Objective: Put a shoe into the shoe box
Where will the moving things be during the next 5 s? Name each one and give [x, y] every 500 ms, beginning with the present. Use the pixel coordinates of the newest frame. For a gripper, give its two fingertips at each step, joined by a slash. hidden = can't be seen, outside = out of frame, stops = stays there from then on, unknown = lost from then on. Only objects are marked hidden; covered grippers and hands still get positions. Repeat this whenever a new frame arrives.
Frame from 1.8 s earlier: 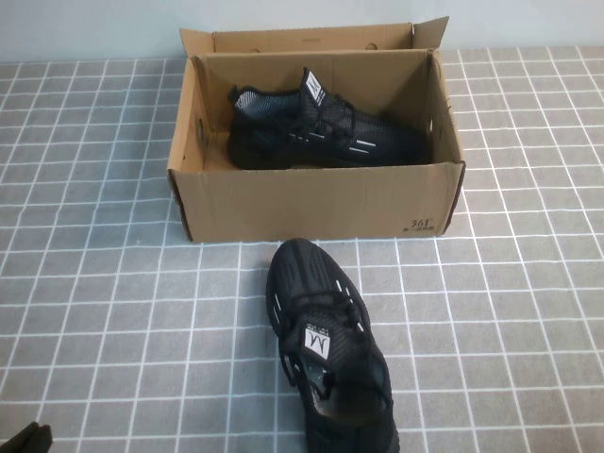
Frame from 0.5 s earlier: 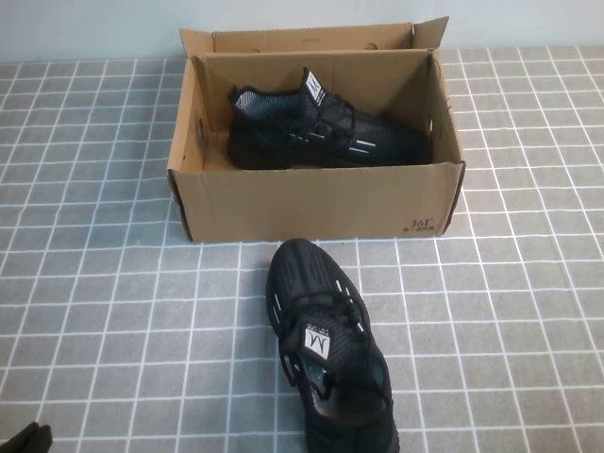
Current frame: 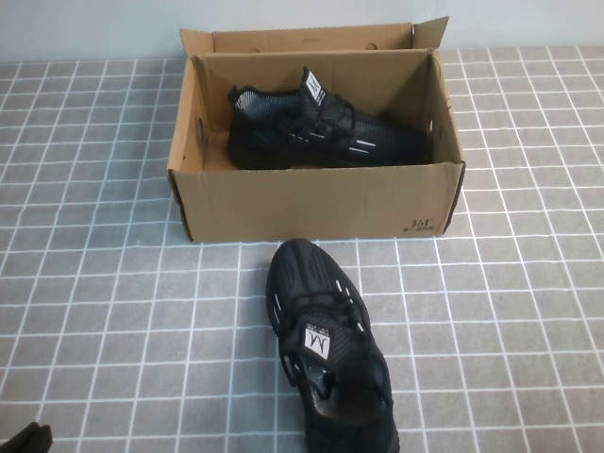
black sneaker: [332, 351] [332, 351] [332, 351] [332, 351] [332, 351] [332, 351] [332, 351] [339, 341] [347, 328] [350, 295] [340, 239]
robot's right gripper: outside outside outside [465, 270]/[465, 270] [329, 382]/[338, 350] [310, 378]/[323, 321] [319, 346]/[326, 290] [312, 336]/[317, 309] [336, 328]/[337, 324] [331, 170]/[332, 166] [330, 133]/[331, 129]

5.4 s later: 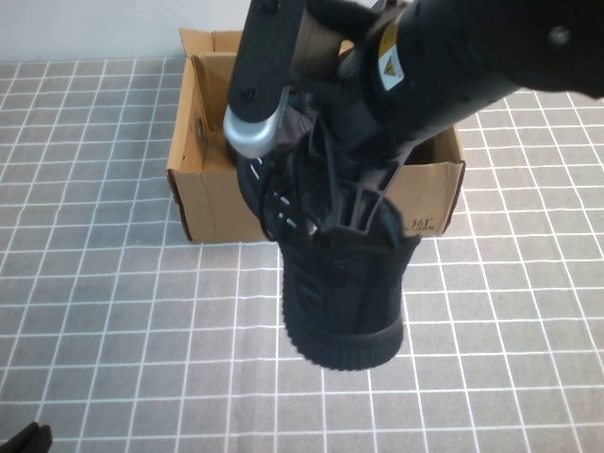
black sneaker: [331, 249] [330, 272] [333, 278] [384, 215] [429, 137] [428, 105] [419, 118] [413, 149] [408, 179] [411, 178] [414, 177]
robot's left gripper: [40, 434]/[40, 434] outside [69, 308]/[69, 308] [185, 163]/[185, 163] [259, 115]/[259, 115] [272, 54]/[272, 54] [252, 62]/[252, 62] [270, 97]/[270, 97] [298, 91]/[309, 119] [356, 95]/[359, 140] [359, 125]/[360, 166]
robot's right gripper: [317, 155]/[318, 151] [315, 176]/[316, 172] [319, 192]/[320, 188] [389, 134]/[391, 131] [467, 39]/[470, 38] [412, 16]/[413, 14] [331, 95]/[332, 92] [372, 98]/[373, 95] [381, 94]/[381, 91] [365, 98]/[365, 94] [360, 103]/[359, 100]

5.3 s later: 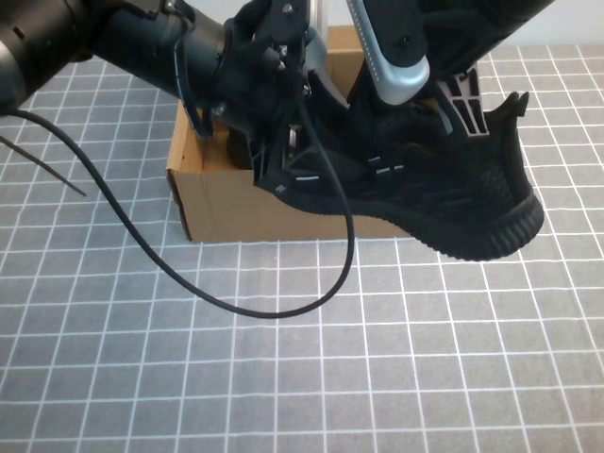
black sneaker: [415, 176] [386, 152] [357, 128] [337, 75] [330, 93] [327, 123] [326, 150] [328, 162] [332, 167] stops
robot's left gripper: [361, 140]/[360, 169] [357, 155]/[357, 157] [338, 113]/[338, 115] [324, 56]/[324, 59] [324, 78]/[324, 80] [326, 108]/[327, 110] [328, 152]/[329, 153] [333, 168]/[333, 169] [330, 132]/[339, 162] [315, 22]/[324, 37] outside
robot's right gripper: [358, 109]/[357, 105] [362, 112]/[363, 94] outside outside outside outside outside outside outside outside outside

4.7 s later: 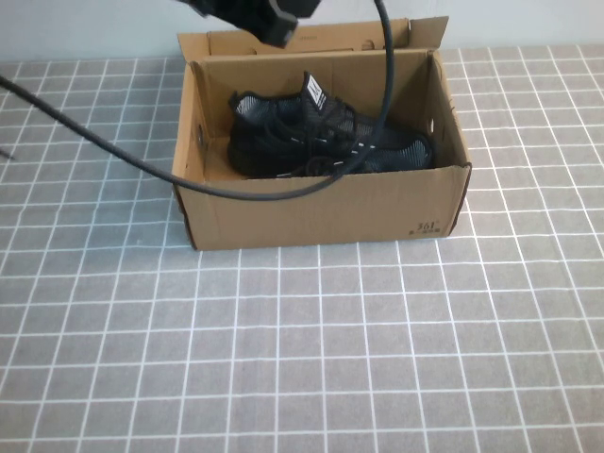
robot's left gripper: outside outside [3, 239]/[3, 239] [41, 341]/[41, 341] [58, 372]/[58, 372] [58, 373]/[58, 373] [60, 375]/[60, 375] [61, 375]/[61, 375] [61, 375]/[61, 375] [61, 375]/[61, 375] [54, 370]/[54, 370]

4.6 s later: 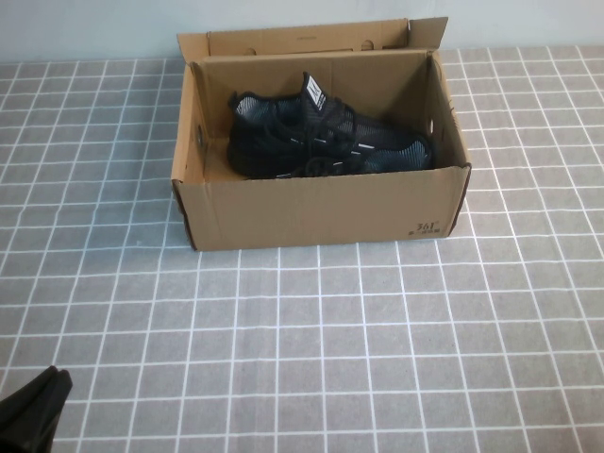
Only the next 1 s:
robot's left gripper: [61, 375]/[61, 375] [27, 359]/[27, 359] outside

